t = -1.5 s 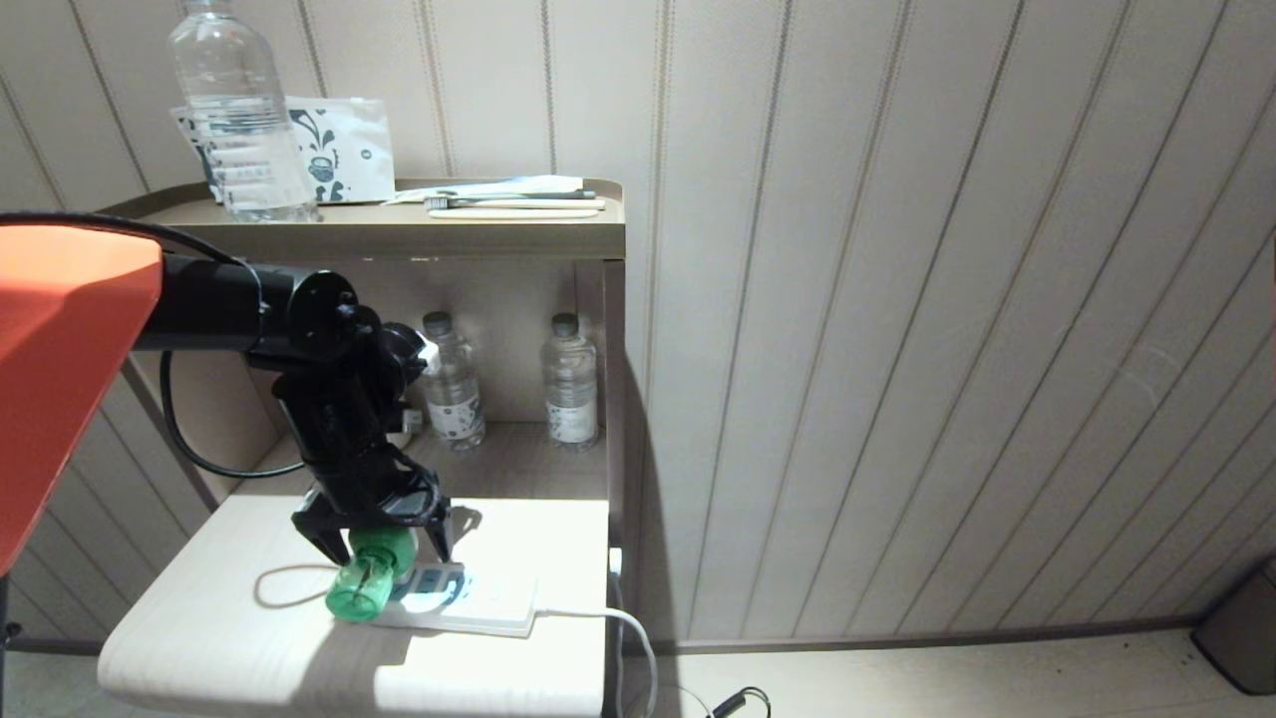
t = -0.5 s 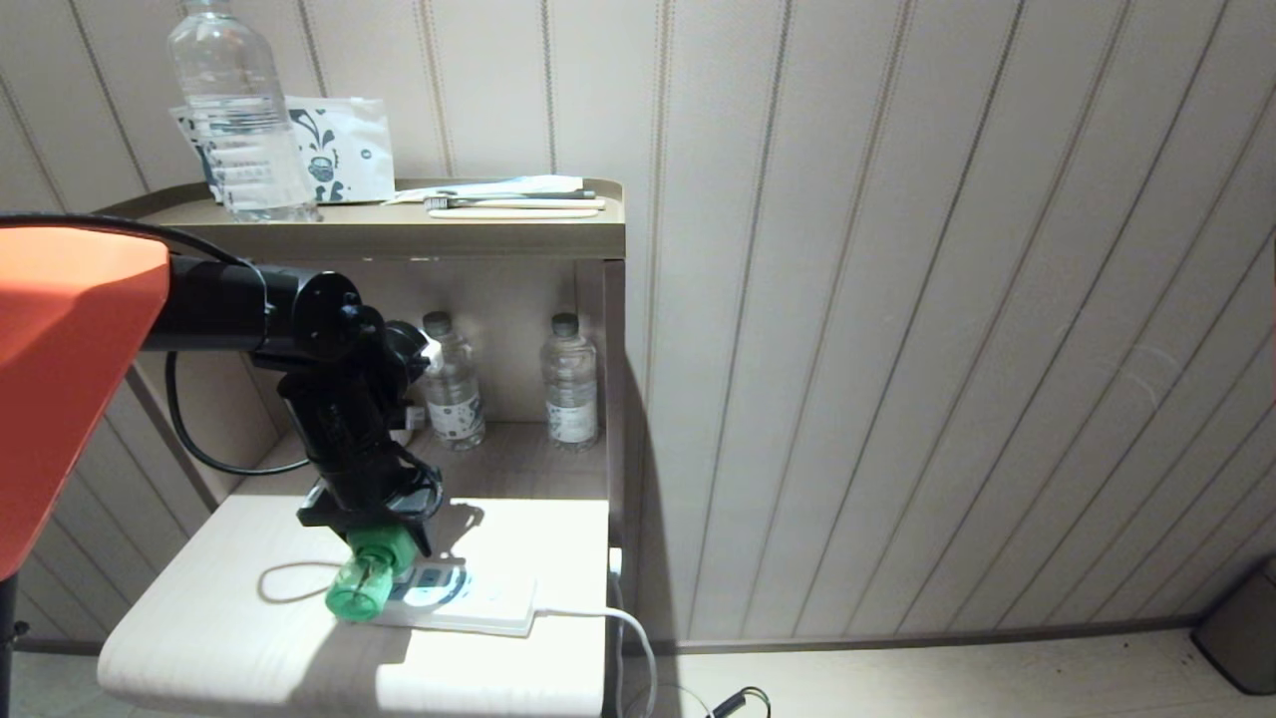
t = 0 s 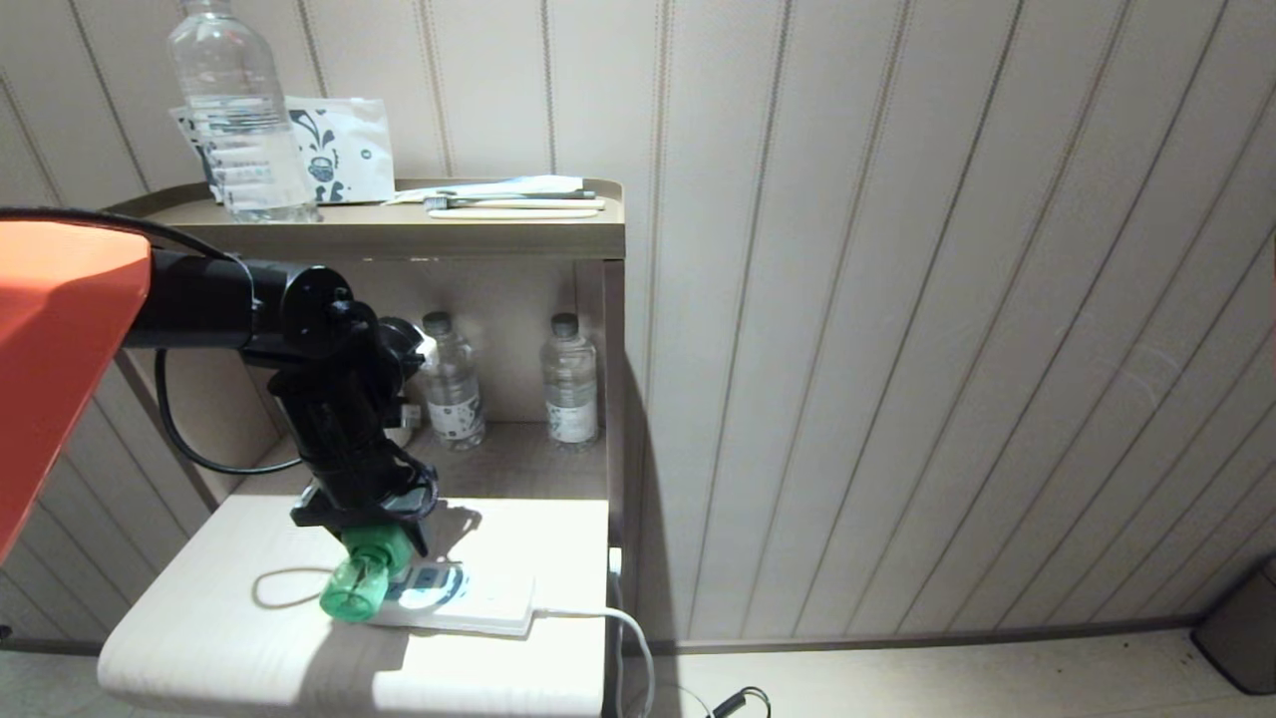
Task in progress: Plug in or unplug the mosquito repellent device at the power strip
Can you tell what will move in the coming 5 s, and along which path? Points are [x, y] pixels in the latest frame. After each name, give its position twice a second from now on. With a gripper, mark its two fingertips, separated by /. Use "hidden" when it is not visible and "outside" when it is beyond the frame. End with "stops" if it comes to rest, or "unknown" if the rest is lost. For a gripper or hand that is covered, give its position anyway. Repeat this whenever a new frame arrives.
green mosquito repellent device: [369, 568] [378, 566] [387, 565] [385, 569] [383, 573] [383, 573] [388, 569] [399, 562] [402, 555] [404, 550] [411, 539]
white power strip: [451, 598] [461, 597] [470, 597] [468, 602] [465, 607] [465, 608] [469, 607] [477, 605] [478, 599] stops
robot's left gripper: [366, 559]/[421, 558] [369, 556]/[424, 555] [384, 553]/[439, 553] [383, 556]/[438, 556] [381, 565]/[437, 565] [380, 565]/[435, 565] [385, 556]/[440, 555] [391, 554]/[446, 553] [396, 546]/[449, 545] [397, 542]/[449, 539] [402, 537]/[454, 534]
robot's right gripper: outside [1205, 317]/[1207, 316] [722, 391]/[725, 389] [564, 570]/[567, 567] [539, 607]/[542, 604] [538, 618]/[540, 616] [552, 644]/[555, 641] [543, 631]/[545, 628] [531, 605]/[533, 602] [536, 617]/[539, 614] [535, 630]/[538, 627]

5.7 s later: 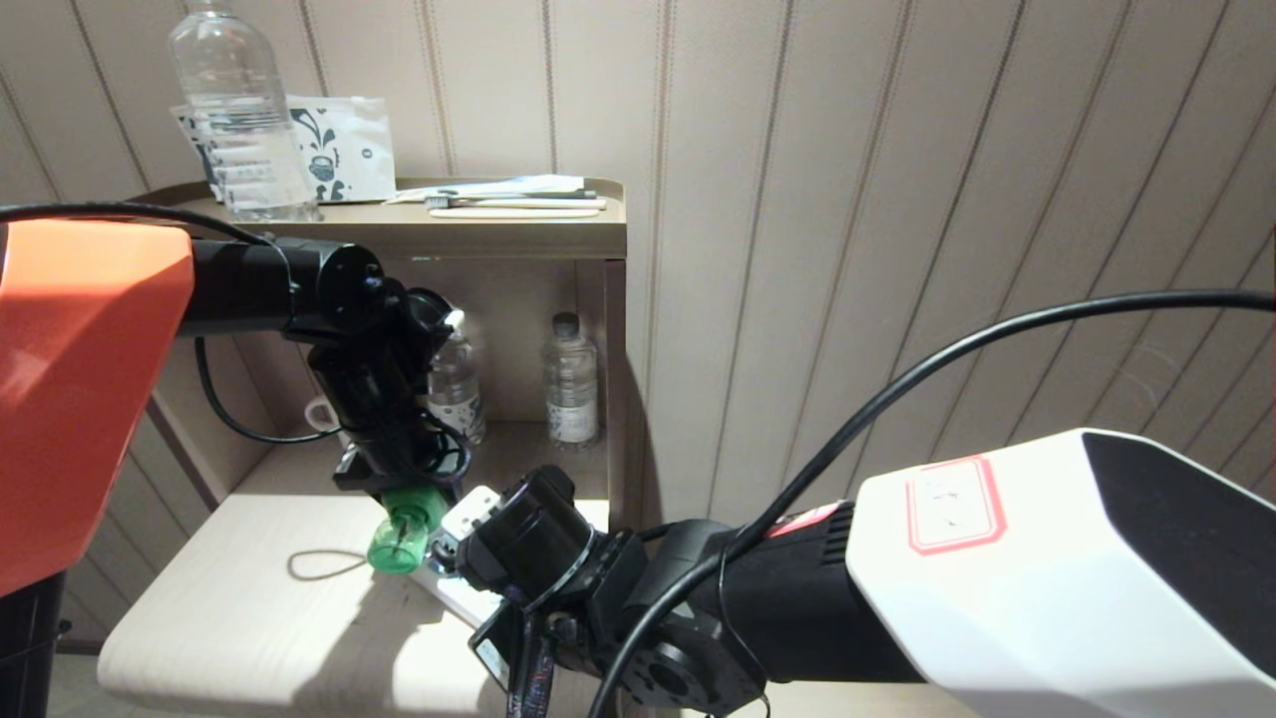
green mosquito repellent device: [407, 525] [408, 521] [409, 517] [409, 521] [410, 526] [410, 528] [410, 525] [409, 523] [407, 510] [391, 498] [355, 501]
robot's left gripper: [401, 517]/[453, 513] [401, 509]/[453, 505] [400, 508]/[452, 504] [404, 517]/[455, 514] [407, 523]/[458, 521] [409, 523]/[459, 520] [409, 524]/[460, 521] [408, 515]/[459, 512] [404, 502]/[456, 499] [391, 485]/[445, 481] [360, 463]/[418, 456]
robot's right gripper: [530, 652]/[532, 649] [534, 660]/[537, 657] [538, 667]/[540, 664] [538, 658]/[541, 655] [518, 600]/[520, 597] [487, 577]/[489, 574] [485, 604]/[487, 601] [506, 633]/[509, 630] [513, 639]/[516, 636] [500, 603]/[503, 601] [487, 560]/[490, 557]

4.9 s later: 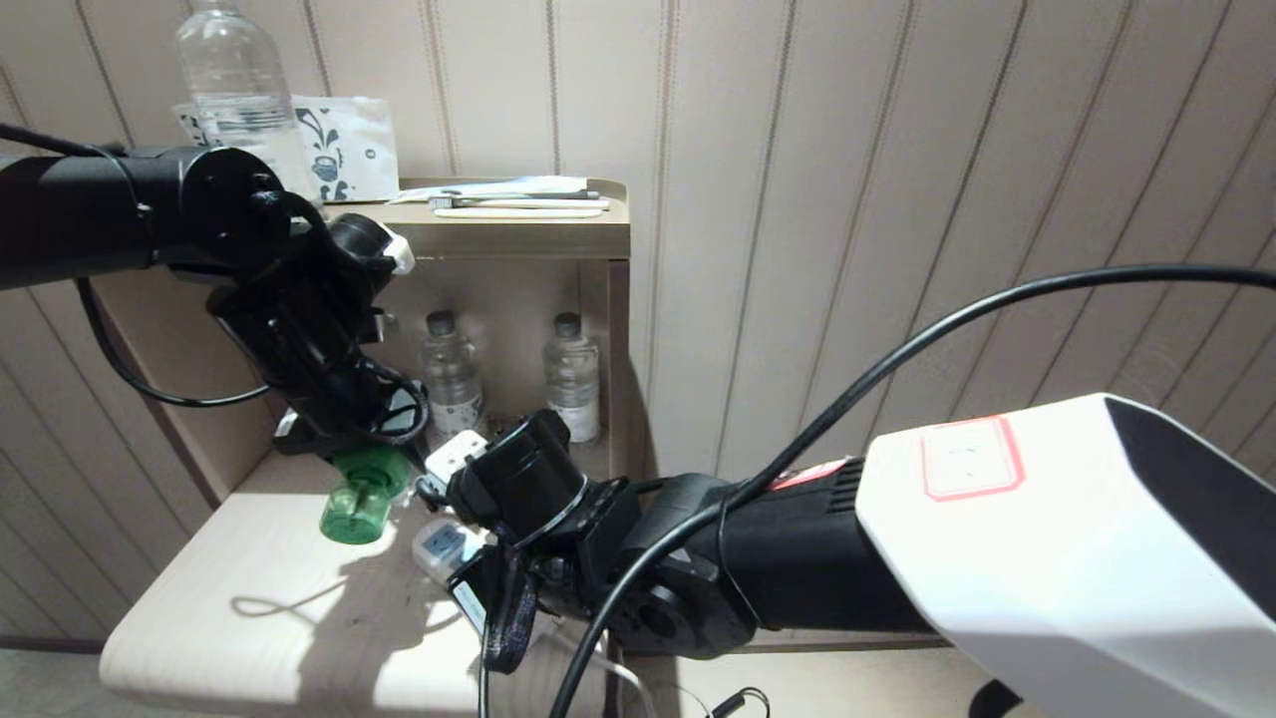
green mosquito repellent device: [367, 489] [321, 535] [275, 582] [197, 651] [158, 657] [151, 645] [154, 632] [164, 614] [175, 590] [201, 573] [248, 554]
robot's left gripper: [365, 467]/[422, 461] [352, 474]/[411, 467] [305, 537]/[371, 529] [217, 611]/[291, 601] [177, 592]/[247, 578] [143, 548]/[213, 533] [146, 561]/[216, 546] [160, 538]/[228, 526] [158, 519]/[224, 510] [180, 492]/[243, 482] [242, 485]/[298, 475]
robot's right gripper: [489, 568]/[492, 565] [486, 554]/[489, 551] [494, 540]/[497, 538] [570, 563]/[573, 560] [780, 494]/[783, 491] [1258, 510]/[1265, 509] outside outside stops

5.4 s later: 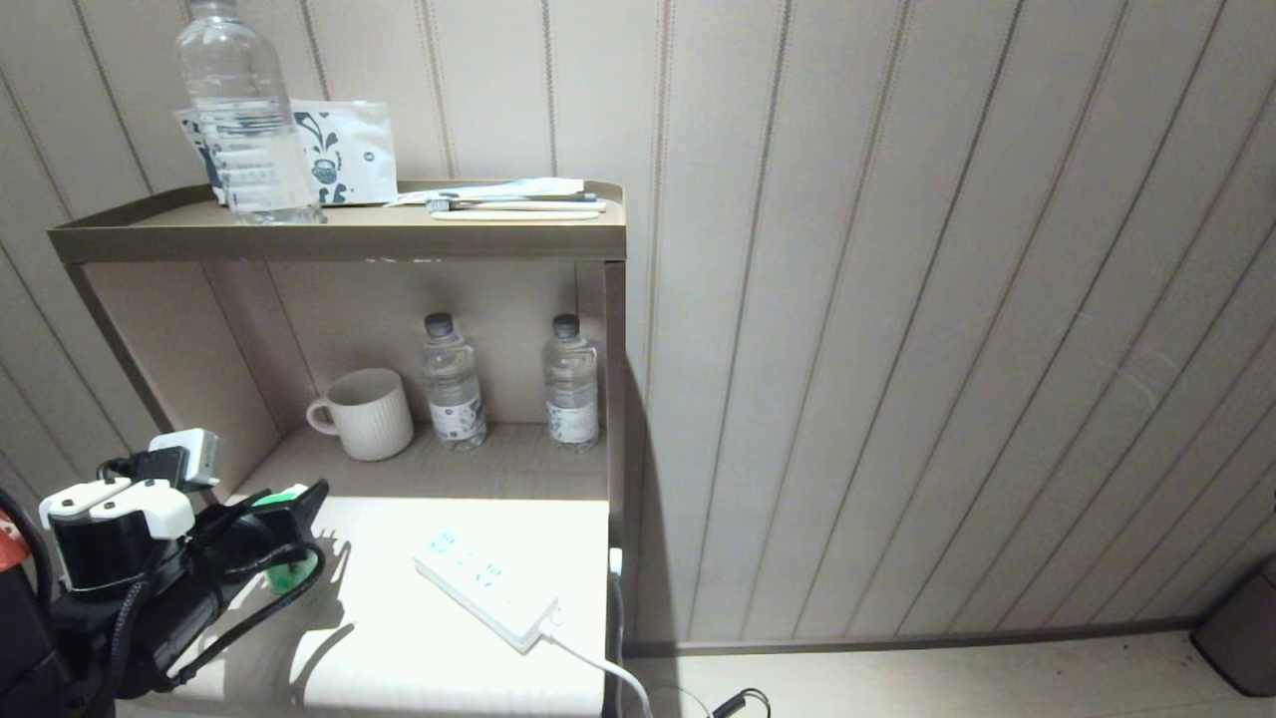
green mosquito repellent device: [285, 538] [291, 552] [291, 544] [288, 516] [297, 507] [304, 505] [313, 509] stops
robot's left gripper: [272, 493]/[323, 481] [275, 515]/[326, 503] [268, 515]/[321, 501] [263, 474]/[315, 459] [267, 466]/[318, 451] [268, 467]/[319, 451] [275, 472]/[327, 455] [275, 474]/[328, 456] [262, 481]/[343, 455] [255, 485]/[350, 457] [206, 468]/[316, 441]

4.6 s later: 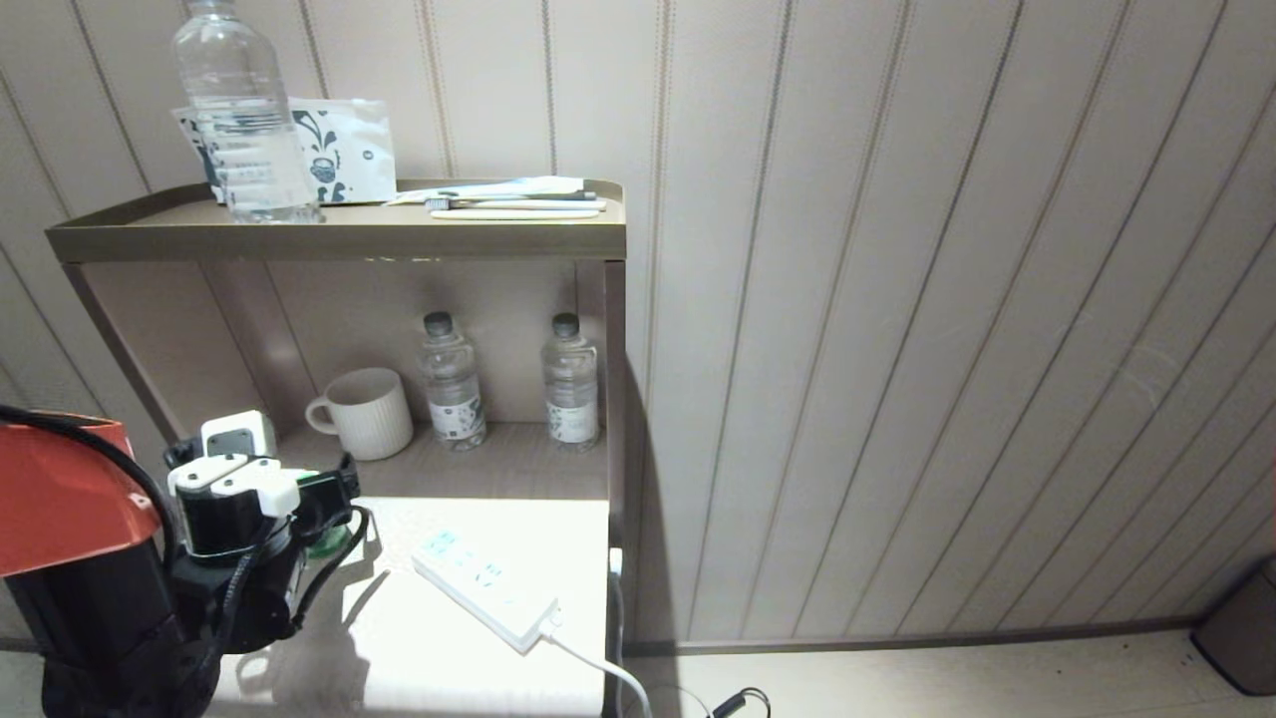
robot's left gripper: [251, 483]/[349, 455] [193, 457]/[292, 433] [17, 402]/[21, 401] outside outside outside outside outside stops

